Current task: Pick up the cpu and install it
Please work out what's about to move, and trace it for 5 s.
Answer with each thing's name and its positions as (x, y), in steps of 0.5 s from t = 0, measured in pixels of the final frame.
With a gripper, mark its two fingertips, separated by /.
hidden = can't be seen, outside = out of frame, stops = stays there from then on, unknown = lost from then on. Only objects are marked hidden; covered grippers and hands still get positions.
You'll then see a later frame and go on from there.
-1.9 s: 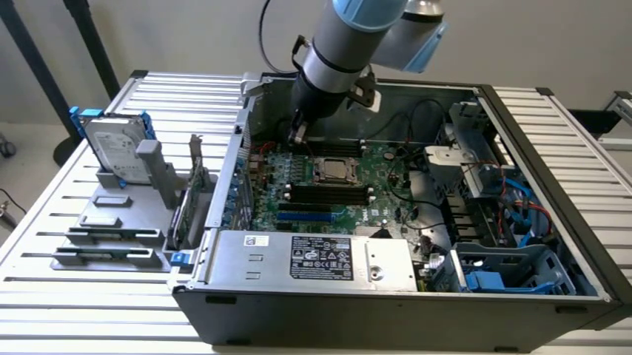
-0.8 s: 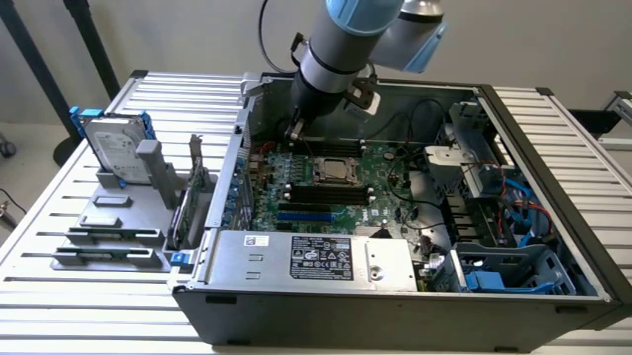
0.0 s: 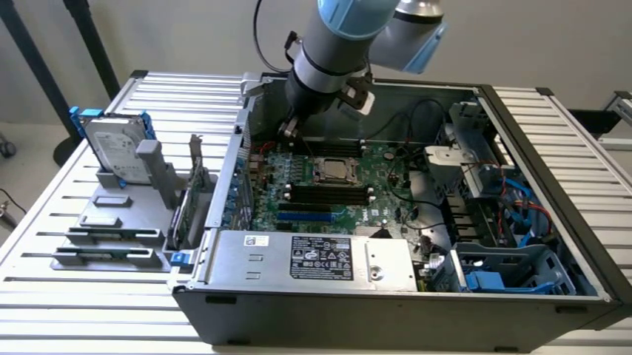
gripper: (290, 132)/(290, 131) (291, 131)/(291, 131) (290, 133)/(290, 132) (292, 134)/(292, 134) (295, 135)/(295, 134) (297, 134)/(297, 134) (299, 134)/(299, 134) (301, 132)/(301, 132) (304, 132)/(304, 132) (307, 132)/(307, 132) (310, 133)/(310, 133)

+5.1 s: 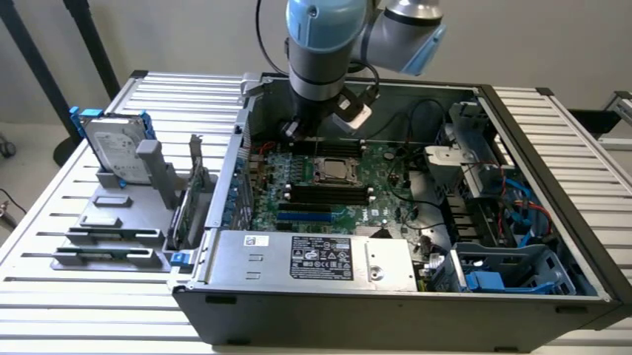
thin metal CPU socket lever: (317, 142) (322, 143) (325, 144) (327, 145) (328, 145) (328, 145) (329, 146) stops
gripper: (311, 134)/(311, 133) (315, 135)/(315, 135) (317, 139)/(317, 138) (317, 142)/(317, 142) (317, 144)/(317, 144) (317, 147)/(318, 147) (317, 150)/(318, 150) stops

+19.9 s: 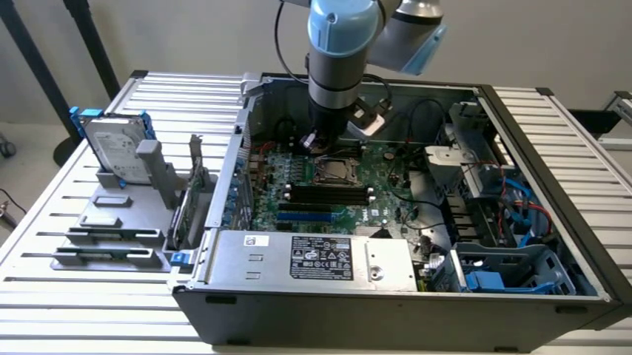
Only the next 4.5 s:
gripper: (327, 151)/(327, 151) (327, 151)/(328, 151) (328, 152)/(329, 152) (330, 153)/(330, 152) (331, 153)/(331, 153) (332, 154)/(332, 154) (333, 155)/(333, 154) (335, 155)/(335, 155) (337, 155)/(338, 155) (341, 156)/(341, 155)

